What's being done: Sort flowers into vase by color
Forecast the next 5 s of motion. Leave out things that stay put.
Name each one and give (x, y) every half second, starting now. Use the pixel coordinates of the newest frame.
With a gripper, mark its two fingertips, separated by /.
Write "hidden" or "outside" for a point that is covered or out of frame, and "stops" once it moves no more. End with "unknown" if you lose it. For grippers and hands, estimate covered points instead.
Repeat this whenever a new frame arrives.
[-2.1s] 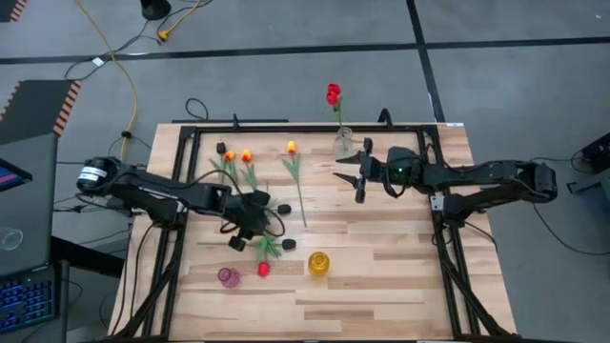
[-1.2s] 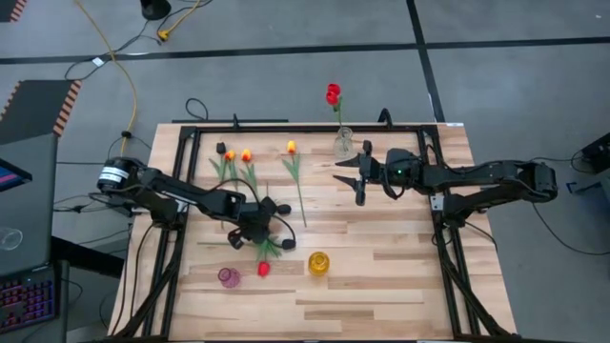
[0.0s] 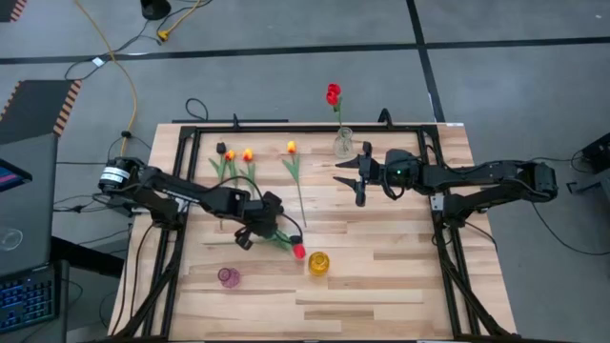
red tulip: (272, 226) (281, 218) (300, 196) (310, 183) (316, 176) (318, 178) (319, 179) (318, 179) (320, 178) (323, 176) (337, 164)
robot's left gripper: (272, 227)/(272, 227) (280, 220)/(280, 220) (306, 196)/(306, 197) (321, 176)/(321, 177) (325, 175)/(325, 176) (325, 176)/(325, 177) (323, 177)/(323, 178) (321, 175)/(321, 176) (321, 175)/(321, 176) (321, 169)/(321, 179) (315, 160)/(317, 171)
robot's right gripper: (333, 178)/(335, 166) (334, 178)/(335, 166) (334, 179)/(335, 167) (332, 186)/(334, 174) (329, 180)/(331, 167) (317, 186)/(318, 173) (317, 184)/(318, 175) (317, 184)/(318, 177) (317, 182)/(318, 176) (317, 179)/(318, 178) (335, 158)/(336, 156)

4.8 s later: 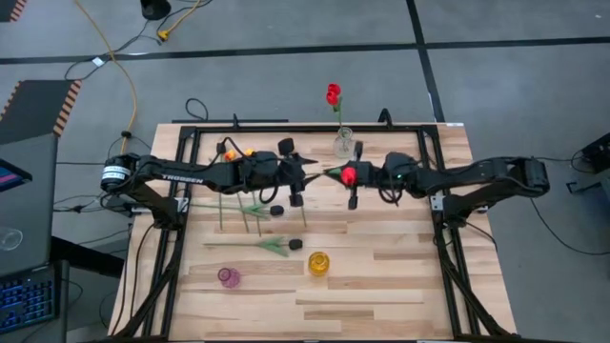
red tulip: (325, 174) (354, 149) (377, 128) (369, 127) (360, 130) (356, 133) stops
robot's left gripper: (318, 162)/(320, 174) (313, 163)/(315, 174) (312, 163)/(314, 174) (312, 163)/(314, 174) (312, 164)/(314, 174) (312, 164)/(314, 175) (312, 164)/(314, 175) (312, 163)/(314, 174) (293, 169)/(296, 180) (274, 192)/(275, 202) (264, 201)/(265, 210)
robot's right gripper: (323, 173)/(324, 170) (357, 134)/(358, 133) (376, 121)/(377, 120) (369, 121)/(370, 120) (359, 123)/(360, 122) (356, 125)/(358, 121) (354, 127)/(361, 118) (360, 130)/(369, 119) (366, 134)/(374, 122) (371, 138)/(379, 126) (375, 146)/(382, 134)

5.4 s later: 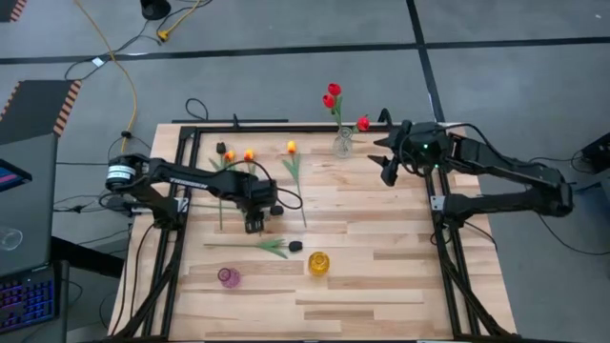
black tulip: (242, 209) (242, 209) (244, 210) (250, 206) (253, 203) (247, 212) (241, 220) (240, 227) (237, 234) (238, 248) (239, 257)
robot's left gripper: (260, 207)/(261, 216) (259, 209)/(260, 216) (264, 210)/(264, 211) (270, 205)/(270, 205) (266, 187)/(266, 187) (251, 198)/(251, 198) (250, 208)/(250, 209) (247, 216)/(247, 216) (246, 225)/(246, 225) (248, 239)/(248, 239) (250, 257)/(250, 258)
robot's right gripper: (368, 157)/(374, 144) (359, 169)/(364, 155) (352, 174)/(357, 161) (350, 175)/(355, 162) stops

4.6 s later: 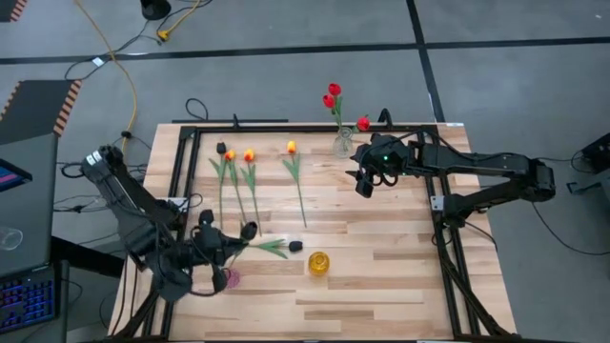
black tulip: (238, 252) (239, 258) (239, 264) (235, 268) (230, 269) (226, 268) (222, 268) (216, 266) (212, 265) (210, 264) (207, 266)
robot's left gripper: (249, 243)/(249, 243) (249, 260)/(249, 261) (250, 261)/(250, 261) (249, 260)/(250, 267) (244, 267)/(245, 274) (237, 271)/(237, 277) (235, 270)/(236, 281) (228, 272)/(229, 283) (224, 272)/(224, 283) (223, 272)/(225, 282) (220, 265)/(222, 279)

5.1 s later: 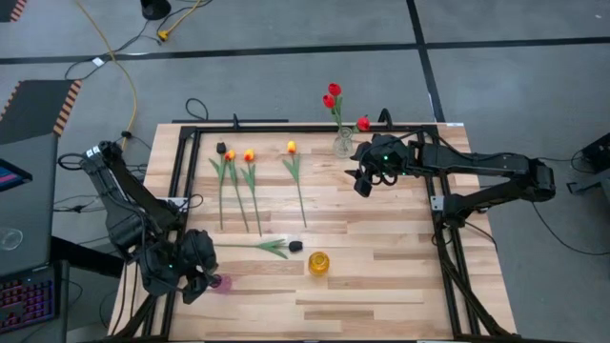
black tulip: (206, 266) (203, 267) (201, 265) (202, 264) (204, 261) (206, 255) (206, 248) (208, 245) (212, 239) (214, 237) (216, 235)
purple glass vase: (220, 283) (220, 283) (220, 283) (220, 282) (224, 272) (226, 261) (225, 255) stops
robot's left gripper: (218, 267)/(220, 281) (214, 270)/(212, 287) (212, 258)/(210, 275) (213, 253)/(209, 270) (210, 253)/(205, 270) (212, 249)/(207, 266) (213, 247)/(208, 265) (210, 241)/(206, 258) (217, 229)/(215, 246) (219, 224)/(219, 241) (219, 223)/(219, 240)

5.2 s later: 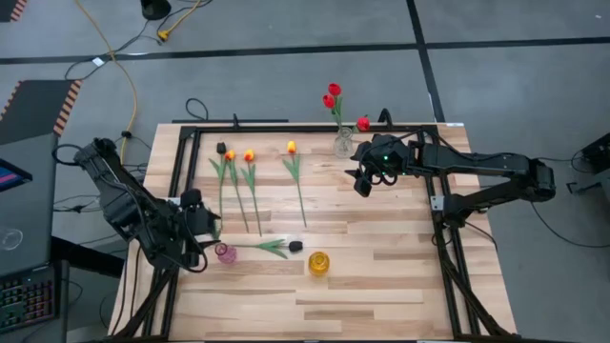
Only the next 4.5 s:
robot's left gripper: (221, 218)/(221, 239) (218, 209)/(219, 239) (205, 182)/(209, 211) (185, 139)/(197, 158) (181, 134)/(192, 143) (188, 148)/(199, 151) (196, 161)/(210, 161) (205, 162)/(222, 165) (205, 157)/(218, 162) (208, 172)/(219, 175)

